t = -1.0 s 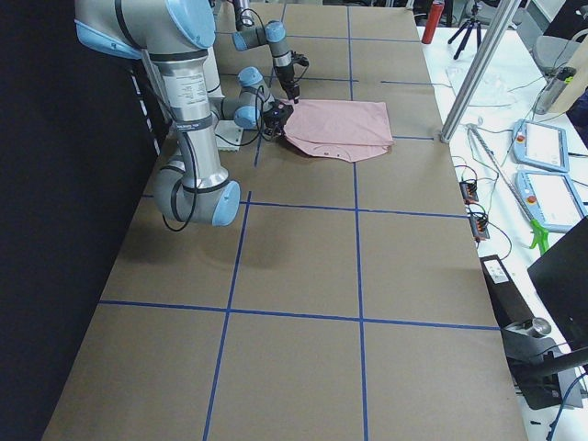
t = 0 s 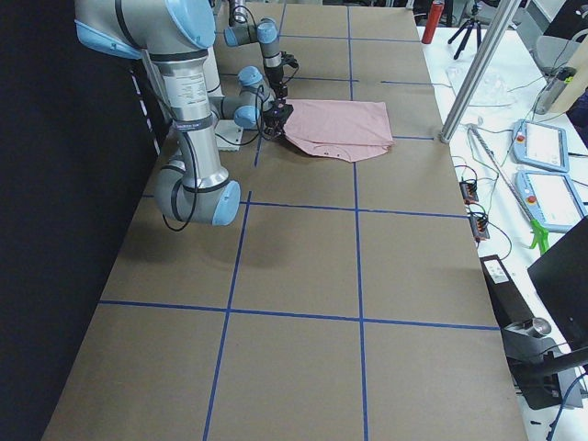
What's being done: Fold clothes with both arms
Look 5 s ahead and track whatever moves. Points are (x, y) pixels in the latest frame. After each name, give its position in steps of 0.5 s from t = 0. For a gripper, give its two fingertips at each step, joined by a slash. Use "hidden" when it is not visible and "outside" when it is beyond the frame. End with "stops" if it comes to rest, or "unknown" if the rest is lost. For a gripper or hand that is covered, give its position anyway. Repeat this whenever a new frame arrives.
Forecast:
pink shirt: (338, 129) (338, 129) (333, 130) (320, 132) (316, 134) (323, 134) (329, 135) (333, 135) stops
robot's left gripper: (280, 100)/(285, 104) (279, 101)/(282, 104) (279, 100)/(279, 100) (263, 89)/(264, 89) (291, 85)/(291, 85) (335, 90)/(335, 90) (343, 90)/(343, 90) (356, 97)/(356, 97) (374, 87)/(378, 91) (373, 57)/(376, 60) (371, 17)/(370, 21)
robot's right gripper: (284, 135)/(284, 135) (284, 135)/(284, 136) (284, 136)/(283, 137) (265, 134)/(265, 135) (296, 123)/(296, 124) (339, 131)/(339, 132) (352, 131)/(352, 132) (369, 139)/(367, 141) (401, 137)/(390, 152) (415, 163)/(406, 183) (410, 220)/(411, 245)

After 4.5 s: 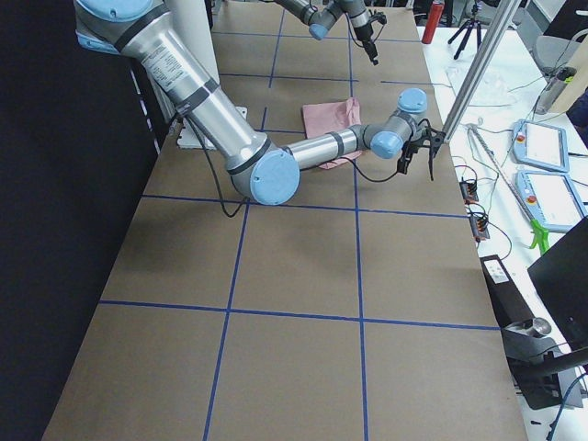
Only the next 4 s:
robot's left gripper: (373, 57)/(376, 60) (371, 17)/(370, 21) outside outside outside outside outside outside outside
robot's right gripper: (415, 163)/(406, 182) (410, 219)/(411, 245) (383, 243)/(387, 272) (371, 236)/(374, 265) (364, 245)/(367, 274) (352, 257)/(354, 286) (341, 264)/(342, 294) (337, 266)/(337, 296) (339, 261)/(340, 291)

